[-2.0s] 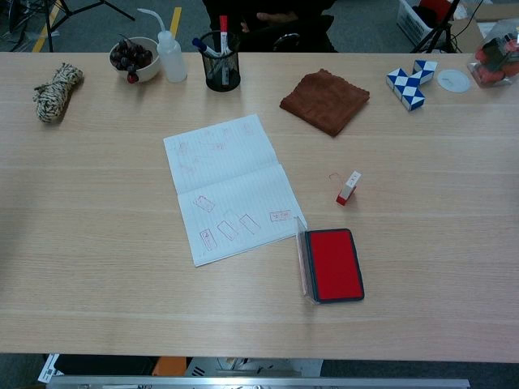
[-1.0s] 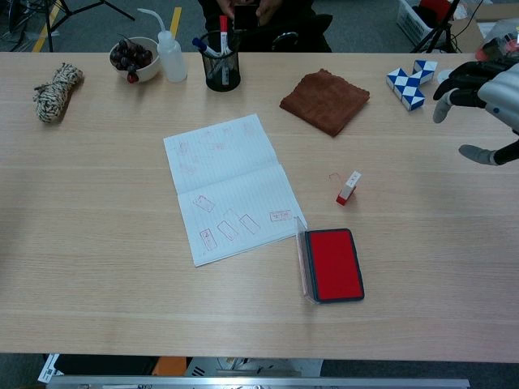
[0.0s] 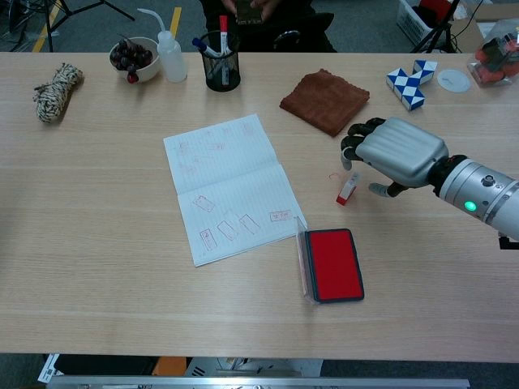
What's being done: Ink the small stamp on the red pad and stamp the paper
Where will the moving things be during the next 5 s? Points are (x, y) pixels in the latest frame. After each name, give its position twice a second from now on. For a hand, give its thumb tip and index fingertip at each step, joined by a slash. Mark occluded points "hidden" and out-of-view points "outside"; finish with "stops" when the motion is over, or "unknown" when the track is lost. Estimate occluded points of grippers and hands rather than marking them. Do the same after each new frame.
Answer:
small white and red stamp: (349, 188) (349, 188) (349, 188) (348, 188) (347, 187) (353, 214) (339, 233) (336, 241) (332, 244) (333, 247) (332, 224)
silver five-fingered robot hand: (371, 187)/(348, 168) (358, 192)/(336, 173) (357, 188)/(346, 177) (355, 187)/(347, 178) (354, 186)/(346, 178) (359, 213)/(351, 207) (346, 231)/(337, 225) (342, 238)/(333, 233) (338, 241)/(329, 235) (339, 245)/(330, 239) (338, 224)/(330, 217)

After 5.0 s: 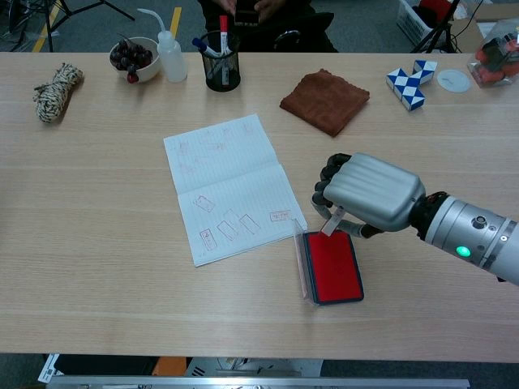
small white and red stamp: (332, 224) (305, 183) (277, 187) (276, 192) (275, 194) (274, 195) (273, 195) (278, 188) (315, 163) (333, 164) (333, 171)
silver five-fingered robot hand: (338, 224)/(330, 217) (310, 184)/(302, 176) (281, 186)/(272, 179) (281, 190)/(271, 184) (280, 194)/(270, 187) (279, 196)/(269, 189) (278, 196)/(269, 189) (283, 188)/(273, 180) (320, 164)/(311, 156) (337, 165)/(328, 158) (338, 172)/(327, 163)

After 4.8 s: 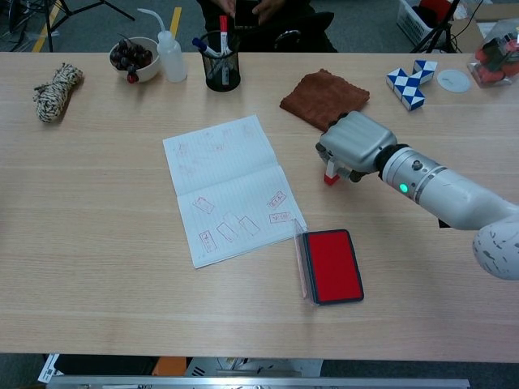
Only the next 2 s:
silver five-fingered robot hand: (337, 171)/(328, 164) (338, 172)/(327, 163) (340, 170)/(328, 158) (386, 137)/(372, 120) outside

